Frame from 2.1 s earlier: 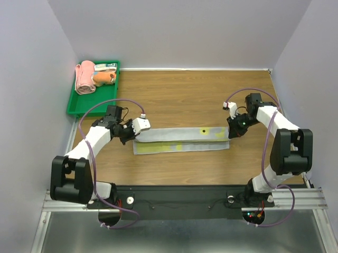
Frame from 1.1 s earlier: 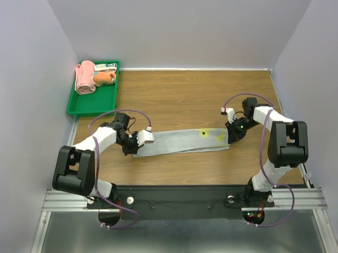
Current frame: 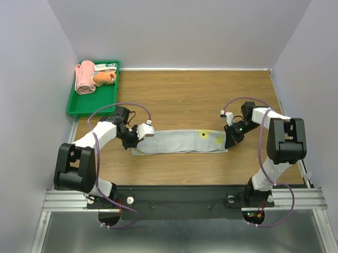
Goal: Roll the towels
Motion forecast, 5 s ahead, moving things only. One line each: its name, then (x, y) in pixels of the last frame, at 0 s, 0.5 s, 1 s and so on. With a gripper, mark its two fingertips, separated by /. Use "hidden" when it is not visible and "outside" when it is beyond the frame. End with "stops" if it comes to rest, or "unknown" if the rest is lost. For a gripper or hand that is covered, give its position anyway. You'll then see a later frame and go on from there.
grey and yellow towel: (180, 142) (179, 142) (180, 143) (183, 143) (186, 143) (186, 143) (185, 133) (178, 132) (180, 133) (177, 130) (173, 127)
robot's left gripper: (136, 146)/(136, 146) (135, 148)/(135, 148) (133, 150)/(133, 150) (131, 147)/(132, 154) (143, 134)/(143, 135) (141, 136)/(141, 136) (150, 104)/(150, 104) (153, 94)/(155, 95) (159, 114)/(159, 114) (167, 102)/(167, 102) (147, 89)/(161, 95)
robot's right gripper: (225, 148)/(225, 148) (227, 149)/(227, 149) (228, 149)/(228, 149) (228, 147)/(233, 142) (228, 128)/(229, 128) (230, 136)/(230, 136) (224, 146)/(225, 145) (204, 155)/(205, 153) (204, 151)/(204, 151) (187, 155)/(187, 155) (183, 151)/(185, 149)

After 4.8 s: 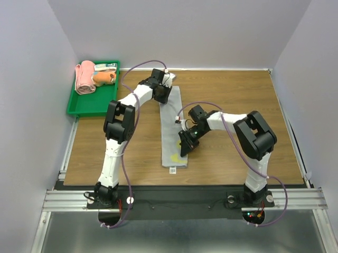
robot's left gripper: (164, 101)/(167, 102) (133, 63)/(151, 73) (146, 123)/(152, 136) (168, 163)/(166, 174) (172, 164)/(170, 172) (172, 168)/(172, 168) (169, 173)/(169, 173) (171, 151)/(171, 151) (168, 134)/(168, 134) (168, 131)/(168, 131) (167, 127)/(168, 130)
robot's right gripper: (182, 156)/(183, 155) (184, 158)/(185, 157) (184, 167)/(185, 166) (181, 156)/(183, 154) (187, 147)/(190, 146) (188, 147)/(191, 146) (188, 147)/(191, 146) (189, 147)/(194, 145) (193, 135)/(201, 132) stops

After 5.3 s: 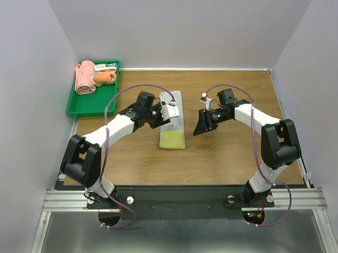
grey and yellow towel: (172, 121) (172, 122) (173, 124) (173, 127) (175, 134) (176, 132) (176, 130) (175, 129) (177, 132) (180, 135) (179, 135)
robot's left gripper: (161, 113)/(163, 122) (161, 134)/(161, 149) (169, 143)/(166, 156) (169, 152)/(169, 153) (171, 162)/(171, 163) (175, 153)/(175, 153) (173, 156)/(173, 156) (173, 155)/(173, 155) (168, 152)/(168, 155) (146, 128)/(150, 137) (164, 153)/(161, 167)
robot's right gripper: (193, 134)/(197, 133) (174, 135)/(177, 134) (171, 141)/(174, 142) (173, 147)/(176, 147) (180, 134)/(186, 133) (199, 137)/(205, 124) (190, 156)/(193, 143) (179, 158)/(180, 149) (181, 160)/(181, 160) stops

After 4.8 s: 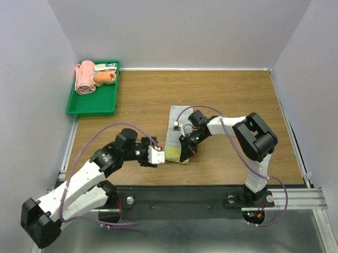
grey and yellow towel: (180, 135) (179, 136) (179, 137) (179, 137) (181, 134) (181, 133) (180, 133) (177, 134) (173, 134) (172, 137) (171, 141)
robot's left gripper: (158, 142)/(158, 157) (174, 158)/(169, 170) (175, 155)/(170, 165) (175, 158)/(173, 162) (178, 160)/(178, 160) (179, 159)/(179, 159) (180, 157)/(180, 158) (179, 159)/(180, 159) (176, 157)/(176, 157) (167, 147)/(168, 151) (136, 111)/(144, 123)
robot's right gripper: (180, 161)/(180, 161) (179, 161)/(179, 161) (180, 162)/(180, 162) (180, 163)/(180, 163) (185, 152)/(187, 150) (209, 123)/(215, 116) (209, 142)/(214, 132) (187, 160)/(189, 148) (180, 158)/(180, 156) (177, 159)/(177, 159) (175, 165)/(175, 165)

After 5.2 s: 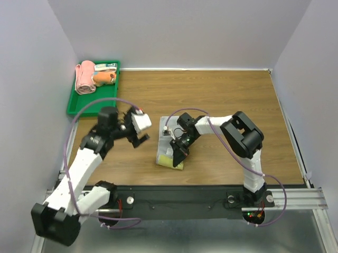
grey and yellow towel: (171, 142) (171, 142) (172, 141) (173, 139) (174, 137) (174, 138) (171, 140) (169, 141) (166, 143) (164, 147) (163, 148)
robot's left gripper: (142, 119)/(149, 137) (166, 152)/(163, 167) (170, 157)/(168, 163) (171, 160)/(171, 160) (175, 157)/(175, 158) (175, 157)/(175, 157) (172, 159)/(172, 159) (166, 153)/(166, 156) (140, 121)/(144, 131) (159, 152)/(157, 168) (165, 160)/(163, 167)
robot's right gripper: (174, 166)/(174, 166) (174, 164)/(174, 164) (174, 163)/(174, 163) (182, 141)/(186, 142) (199, 129)/(206, 121) (181, 155)/(184, 141) (177, 160)/(177, 154) (173, 160)/(173, 159) (170, 162)/(171, 161) (169, 166)/(169, 166) (171, 167)/(171, 167)

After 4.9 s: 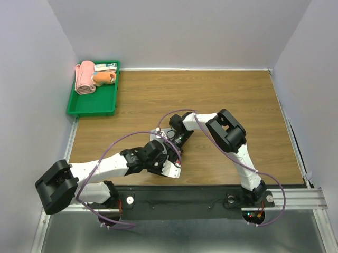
grey and yellow towel: (163, 148) (165, 148) (165, 146) (164, 147) (161, 148) (158, 148) (155, 148) (155, 149) (159, 151) (160, 154) (160, 155)
robot's left gripper: (164, 159)/(162, 167) (165, 165)/(165, 165) (165, 161)/(165, 161) (165, 159)/(165, 159) (161, 161)/(161, 161) (159, 162)/(159, 162) (154, 154)/(154, 156) (144, 139)/(145, 141) (158, 136)/(159, 137) (161, 135)/(162, 137) (150, 115)/(154, 120)
robot's right gripper: (170, 167)/(171, 167) (172, 166)/(173, 166) (176, 154)/(180, 154) (194, 138)/(200, 131) (174, 160)/(176, 145) (166, 167)/(166, 157) (163, 162)/(163, 162) (164, 163)/(164, 162) (167, 166)/(167, 165) (166, 167)/(166, 166) (167, 172)/(167, 171)

